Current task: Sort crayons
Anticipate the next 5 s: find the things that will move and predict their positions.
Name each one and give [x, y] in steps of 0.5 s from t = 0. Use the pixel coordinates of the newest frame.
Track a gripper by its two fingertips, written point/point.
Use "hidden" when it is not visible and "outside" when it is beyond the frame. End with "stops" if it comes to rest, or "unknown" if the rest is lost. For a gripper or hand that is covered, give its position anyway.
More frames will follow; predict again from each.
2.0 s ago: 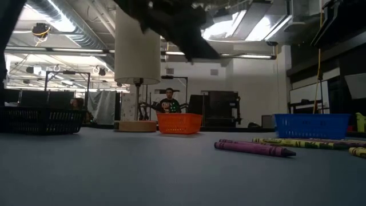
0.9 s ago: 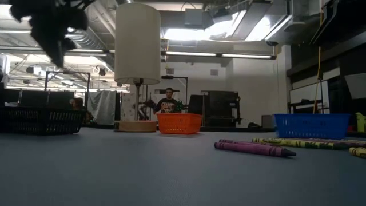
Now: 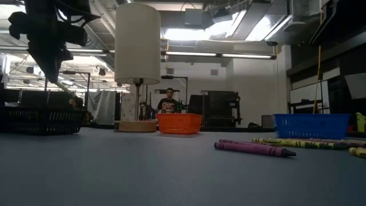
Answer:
robot's right gripper: [318, 39]/[315, 40] [318, 39]/[315, 40] [317, 38]/[314, 39] [319, 29]/[314, 35] outside outside outside outside outside outside outside

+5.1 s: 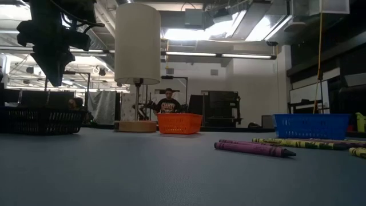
yellow crayon: hidden hidden hidden [316, 94] [224, 89] [197, 92] [191, 103] hidden hidden hidden hidden
robot's left gripper: [59, 86]/[57, 85] [62, 86]/[60, 85] [82, 81]/[80, 80] [113, 65]/[112, 63] [116, 59]/[114, 57] [118, 57]/[116, 54] [125, 50]/[124, 47] [125, 48]/[124, 45] [129, 50]/[127, 46] [155, 55]/[153, 52] [183, 49]/[181, 45]
robot's right gripper: outside outside outside [304, 95]/[302, 94] [221, 88]/[220, 87] [201, 94]/[201, 93] [196, 101]/[196, 101] [196, 103]/[194, 99] [197, 104]/[193, 97] [198, 90]/[194, 82] [214, 51]/[211, 43]

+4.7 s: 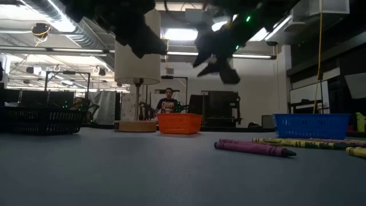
purple crayon: [254, 149] [254, 149] [254, 149] [254, 149] [254, 149] [254, 149] [255, 149] [259, 144] [263, 119] [268, 94] [271, 72]
purple crayon: [253, 145] [253, 145] [253, 145] [253, 145] [253, 145] [253, 145] [254, 145] [256, 145] [260, 146] [264, 146] [266, 146]
robot's left gripper: [168, 52]/[166, 48] [198, 50]/[195, 46] [217, 56]/[214, 52] [239, 92]/[237, 90] [229, 131]/[227, 132] [223, 152]/[219, 153] [222, 153]/[219, 154] [220, 155]/[219, 155] [226, 142]/[225, 142] [246, 102]/[246, 102] [252, 76]/[252, 75]
robot's right gripper: [200, 70]/[196, 62] [230, 48]/[228, 39] [269, 66]/[266, 61] [273, 70]/[270, 68] [270, 65]/[266, 66] [270, 63]/[265, 65] [287, 69]/[280, 71] [309, 75]/[297, 77] [292, 52]/[281, 60] [279, 31]/[269, 42] [275, 36]/[266, 46]

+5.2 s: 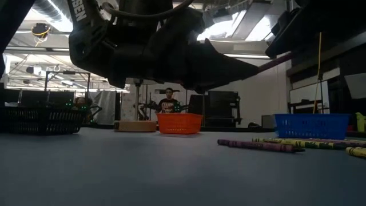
purple crayon: [272, 64] [272, 64] [272, 64] [272, 64] [272, 65] [274, 79] [279, 93] [289, 92] [299, 92] [308, 92] hidden
robot's left gripper: [253, 71]/[253, 71] [253, 71]/[253, 71] [253, 71]/[253, 71] [253, 71]/[253, 71] [253, 72]/[253, 71] [252, 73]/[253, 72] [250, 77]/[253, 73] [250, 77]/[253, 73] [250, 77]/[253, 73] [252, 77]/[253, 72] [241, 114]/[242, 113]
robot's right gripper: [277, 39]/[268, 48] [283, 49]/[274, 56] [286, 53]/[276, 60] [285, 53]/[276, 60] [281, 57]/[279, 57] [281, 62]/[279, 62] [296, 85]/[295, 85] [314, 82]/[313, 80] [319, 81]/[317, 78] [319, 82]/[317, 77] [319, 85]/[314, 76]

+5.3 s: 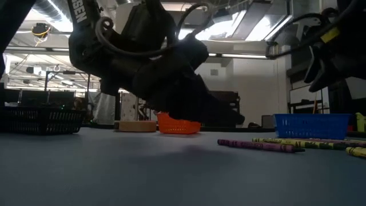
purple crayon: [266, 146] [266, 146] [264, 146] [264, 146] [264, 146] [264, 146] [278, 120] [293, 95] [302, 80] [308, 68] [303, 73]
robot's left gripper: [239, 122]/[239, 121] [233, 137]/[233, 138] [230, 143]/[229, 144] [232, 139]/[232, 140] [236, 149]/[237, 151] [236, 150]/[236, 150] [251, 125]/[252, 125] [282, 83]/[282, 82] [289, 71]/[290, 70] [289, 71]/[290, 70] [282, 67]/[287, 63]
robot's right gripper: [312, 87]/[309, 78] [301, 86]/[298, 80] [297, 87]/[294, 82] [291, 84]/[288, 80] [288, 82]/[284, 78] [281, 76]/[277, 74] [285, 59]/[277, 67] [293, 60]/[283, 68] [307, 65]/[294, 73] [301, 70]/[299, 72] [295, 72]/[293, 73]

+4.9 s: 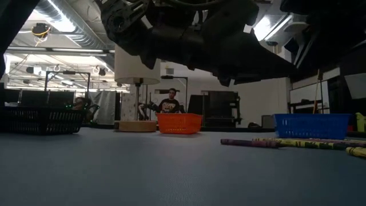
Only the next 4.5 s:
purple crayon: [307, 69] [288, 92] [293, 94] [296, 96] hidden hidden hidden hidden hidden hidden
robot's left gripper: [287, 70]/[291, 67] [237, 56]/[239, 53] [183, 15]/[177, 6] [165, 30]/[157, 20] [163, 30]/[155, 20] [163, 30]/[155, 20] [164, 30]/[155, 21] [164, 30]/[156, 20] [166, 31]/[159, 22] [166, 31]/[159, 22]
robot's right gripper: [296, 71]/[293, 72] [290, 93]/[289, 92] [304, 104]/[303, 103] [302, 94]/[302, 93] [308, 95]/[304, 89] [306, 100]/[302, 101] [354, 70]/[330, 82] outside outside outside

